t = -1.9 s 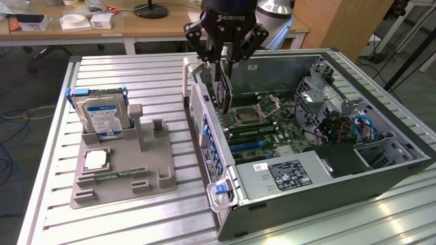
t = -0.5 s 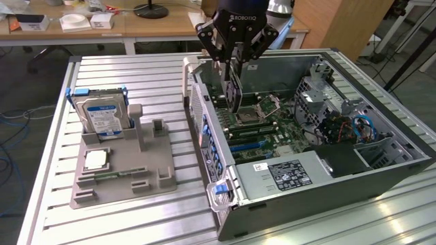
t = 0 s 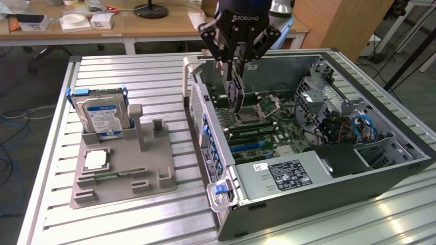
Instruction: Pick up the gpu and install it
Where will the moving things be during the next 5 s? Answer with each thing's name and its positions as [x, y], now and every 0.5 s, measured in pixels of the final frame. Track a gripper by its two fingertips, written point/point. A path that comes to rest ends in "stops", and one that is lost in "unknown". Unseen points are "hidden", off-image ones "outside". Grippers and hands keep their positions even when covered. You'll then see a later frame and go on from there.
graphics card: [233, 84] [235, 84] [237, 84] [238, 84] [240, 84] [242, 83] [243, 83] [244, 83] [244, 83] [245, 83] [247, 82]
gripper: [236, 79]/[228, 79] [238, 78]/[230, 79] [239, 78]/[231, 79] [241, 78]/[233, 79] [242, 78]/[234, 78] [244, 78]/[236, 78] [245, 78]/[237, 78] [246, 78]/[238, 78] [246, 78]/[238, 78] [246, 78]/[238, 78] [250, 77]/[242, 78]

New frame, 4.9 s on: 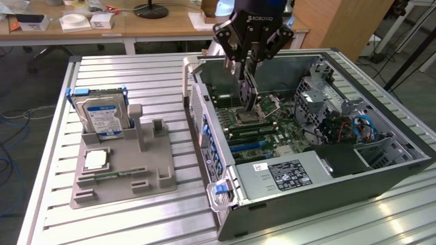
graphics card: [246, 82] [253, 81] [260, 80] [267, 79] [275, 78] stops
gripper: [249, 78]/[241, 78] [257, 77]/[249, 77] [265, 76]/[258, 77] [273, 75]/[266, 76] [280, 75]/[273, 75] stops

